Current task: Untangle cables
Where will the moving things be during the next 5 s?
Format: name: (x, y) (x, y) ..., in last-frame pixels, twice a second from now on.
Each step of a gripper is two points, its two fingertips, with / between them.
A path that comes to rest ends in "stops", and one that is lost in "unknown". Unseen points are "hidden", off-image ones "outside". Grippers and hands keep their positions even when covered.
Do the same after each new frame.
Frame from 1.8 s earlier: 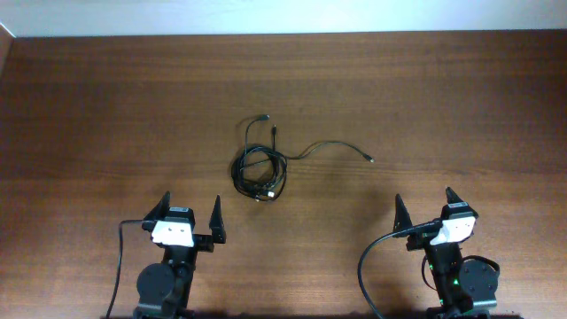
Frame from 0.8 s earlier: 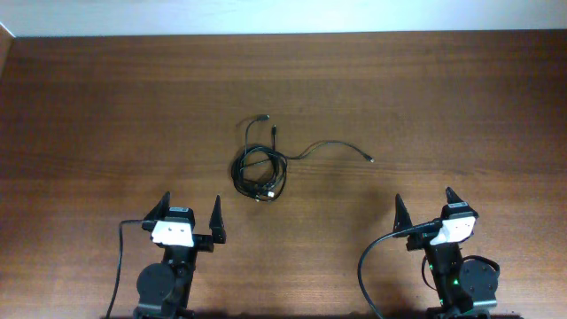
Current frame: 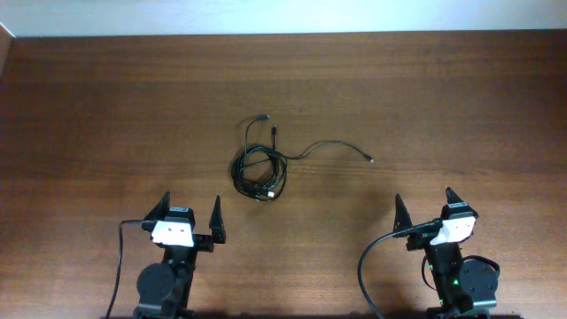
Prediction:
robot's left gripper: (170, 193)/(216, 197) (170, 193)/(216, 197) (170, 193)/(216, 197) (170, 193)/(216, 197) (169, 193)/(216, 197) (169, 193)/(216, 197) (169, 193)/(216, 197) (169, 193)/(216, 197) (179, 196)/(227, 209) (200, 172)/(245, 190) (236, 178)/(238, 178)

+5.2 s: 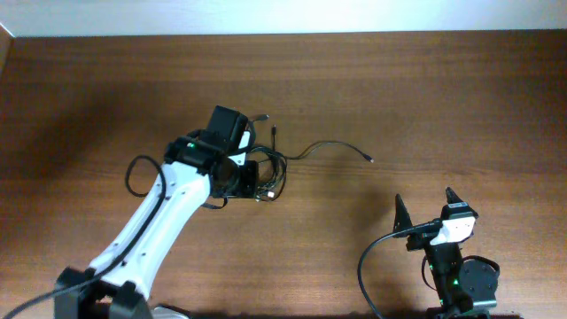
tangled black cables: (268, 167) (268, 167) (268, 167) (268, 167) (276, 176) (290, 190) (299, 200) (303, 206) stops
robot's left gripper: (238, 186)/(255, 186) (236, 179)/(258, 179) (239, 176)/(260, 174) (235, 171)/(249, 169) (239, 178)/(239, 178) (269, 178)/(270, 178) (258, 170)/(281, 180) (260, 183)/(265, 185) (284, 187)/(284, 187) (292, 187)/(292, 187) (293, 185)/(293, 185)
robot's right gripper: (400, 196)/(446, 190) (399, 196)/(446, 189) (399, 196)/(446, 189) (399, 196)/(446, 190) (400, 196)/(446, 190) (398, 196)/(444, 189) (387, 214)/(421, 193) (351, 196)/(360, 196) (343, 192)/(354, 204) (304, 186)/(311, 196) (300, 186)/(308, 195)

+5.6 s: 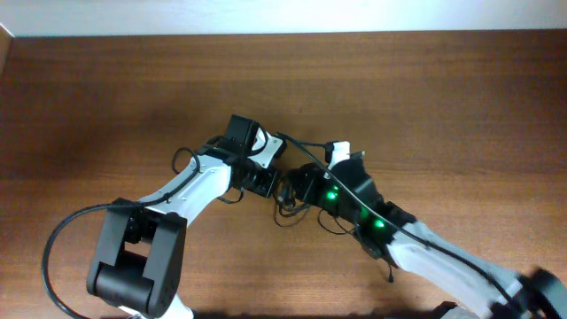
tangled black cables: (304, 204) (311, 206) (316, 207) (315, 207) (315, 209) (289, 172) (271, 170) (272, 202) (266, 201) (263, 202) (261, 204)
robot's left gripper: (276, 182)/(276, 182) (275, 183)/(275, 183) (273, 182)/(277, 184) (263, 185)/(287, 194) (275, 200)/(285, 200) (263, 175)/(263, 175) (248, 144)/(248, 144) (275, 172)/(300, 182) (260, 178)/(271, 181) (272, 177)/(273, 178) (278, 176)/(284, 177)
robot's right gripper: (290, 174)/(290, 174) (348, 197)/(348, 197) (375, 221)/(397, 229) (349, 203)/(380, 210) (348, 211)/(379, 218) (351, 211)/(381, 217) (360, 198)/(393, 205) (316, 202)/(339, 209) (309, 206)/(328, 213) (283, 204)/(297, 209) (262, 197)/(274, 202)

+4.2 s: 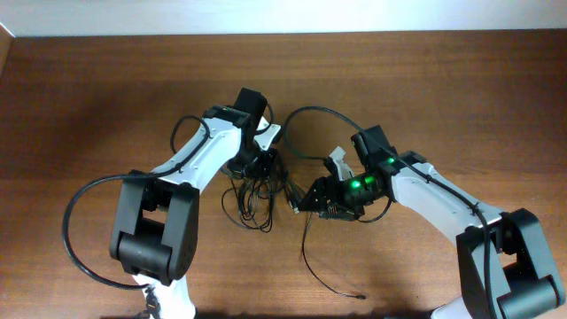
robot's left gripper: (269, 176)/(269, 176) (277, 176)/(282, 177) (278, 176)/(284, 177) (273, 175)/(280, 177) (272, 175)/(280, 177) (269, 175)/(279, 177) (262, 174)/(285, 179) (258, 174)/(283, 178) (259, 174)/(285, 179) (250, 170)/(282, 175) (211, 162)/(254, 163)
robot's right gripper: (300, 208)/(319, 215) (272, 208)/(286, 211) (257, 197)/(270, 202) (253, 198)/(267, 201) (276, 199)/(287, 201) (296, 195)/(316, 197) (272, 215)/(292, 213) (264, 222)/(283, 219) (261, 211)/(281, 208) (272, 200)/(272, 200) (290, 204)/(290, 204)

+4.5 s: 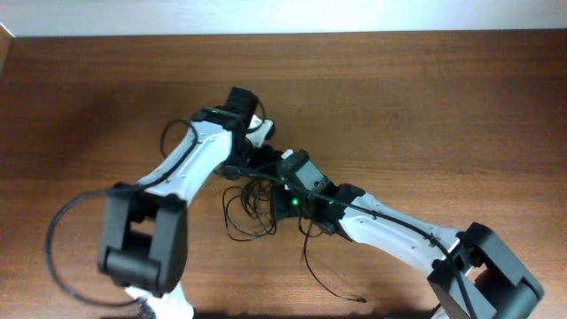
tangled black cables: (260, 208) (262, 209) (264, 210) (266, 211) (262, 210) (246, 201) (232, 201) (228, 204) stops
robot's left gripper: (250, 170)/(282, 175) (211, 162)/(254, 163) (231, 181)/(269, 192) (252, 190)/(285, 204) (260, 210)/(275, 217) (203, 197)/(203, 197) (192, 202)/(205, 195) (182, 205)/(206, 193) (176, 207)/(211, 190) (197, 197)/(197, 197) (198, 196)/(198, 196)
robot's right gripper: (272, 200)/(272, 200) (290, 204)/(290, 204) (291, 206)/(291, 206) (291, 207)/(291, 207) (291, 207)/(291, 207) (291, 210)/(291, 210) (329, 171)/(330, 171) (412, 166)/(412, 166) (409, 187)/(410, 187) (270, 199)/(303, 194) (228, 205)/(243, 202)

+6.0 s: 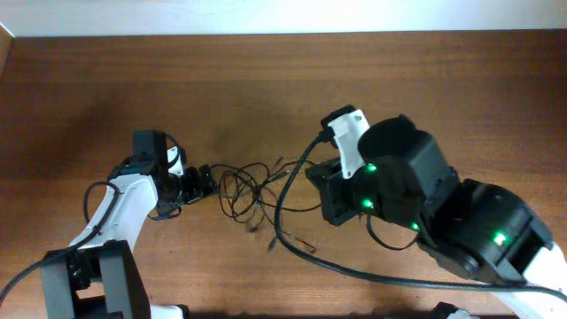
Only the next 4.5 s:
tangled black cables: (261, 193) (272, 177) (282, 161) (280, 170) (275, 188) (282, 183) (276, 183) (303, 191) (308, 189) (308, 187)
robot's left gripper: (182, 203)/(216, 187) (178, 206)/(198, 196) (177, 206)/(191, 199) (166, 215)/(166, 215) (164, 218)/(164, 218) (167, 215)/(167, 215) (175, 211)/(175, 211) (190, 202)/(207, 194) (251, 174)/(272, 178) (260, 184)/(262, 184)
robot's right gripper: (308, 171)/(308, 171) (338, 126)/(338, 125) (511, 10)/(512, 10) outside (552, 38)/(553, 38) (478, 108)/(479, 108) (464, 157)/(501, 167) (410, 133)/(444, 147) (356, 124)/(379, 141) (359, 135)/(383, 152)

